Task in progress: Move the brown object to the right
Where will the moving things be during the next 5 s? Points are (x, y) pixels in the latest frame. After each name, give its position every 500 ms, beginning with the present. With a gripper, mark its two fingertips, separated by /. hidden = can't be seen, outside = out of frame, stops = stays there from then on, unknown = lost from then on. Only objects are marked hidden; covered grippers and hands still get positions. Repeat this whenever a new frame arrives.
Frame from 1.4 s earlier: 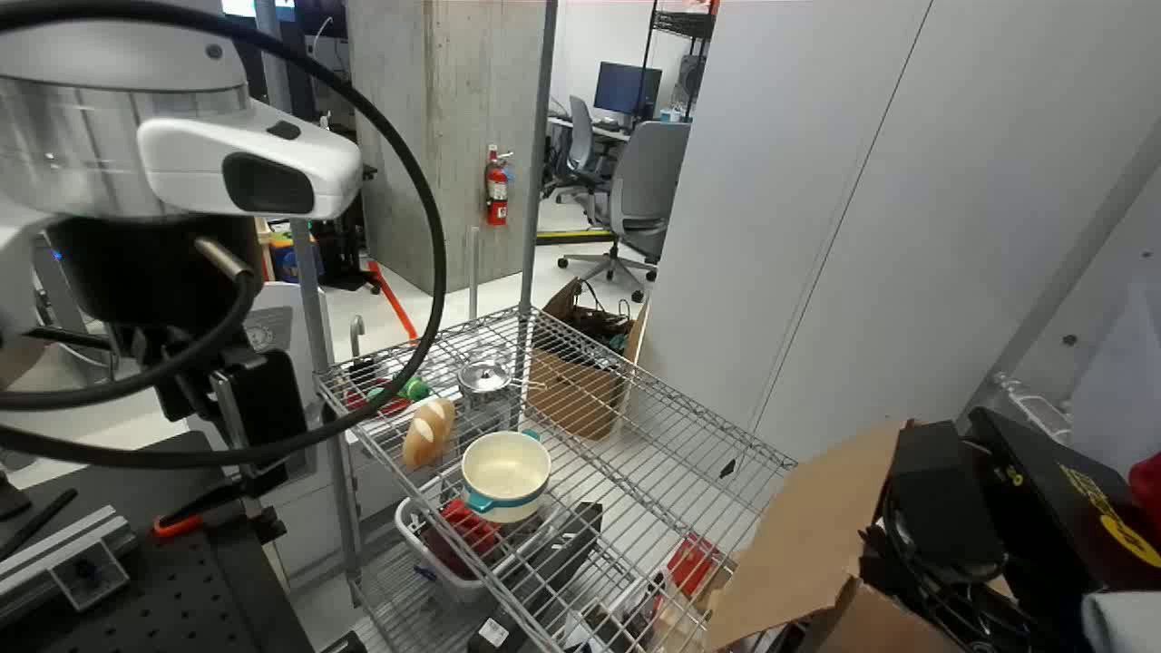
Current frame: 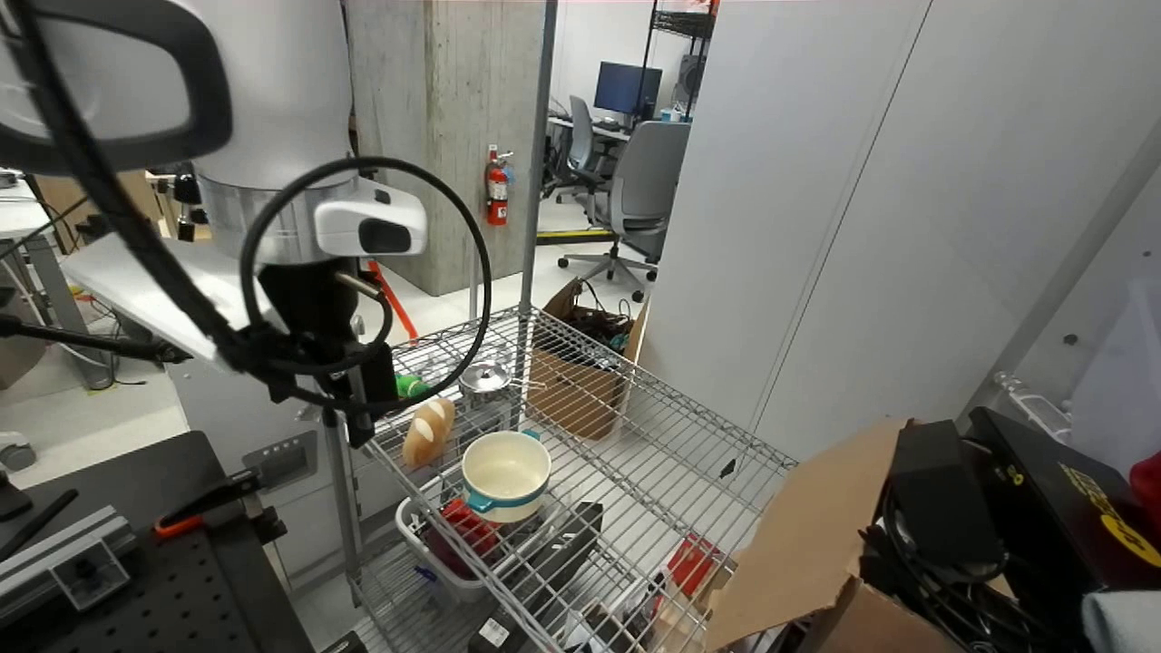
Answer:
brown toy bread loaf: (428, 434) (428, 434) (429, 433) (434, 427) (438, 408) (443, 389) (519, 458) (632, 570) (673, 615) (651, 600) (631, 581)
gripper: (360, 442)/(288, 401) (399, 397)/(332, 382) (458, 432)/(399, 424) (465, 426)/(412, 420) (450, 419)/(420, 416) (443, 405)/(435, 404) (520, 366)/(513, 365) (669, 513)/(660, 509) (695, 644)/(686, 637) (651, 575)/(644, 570) (653, 584)/(626, 564)

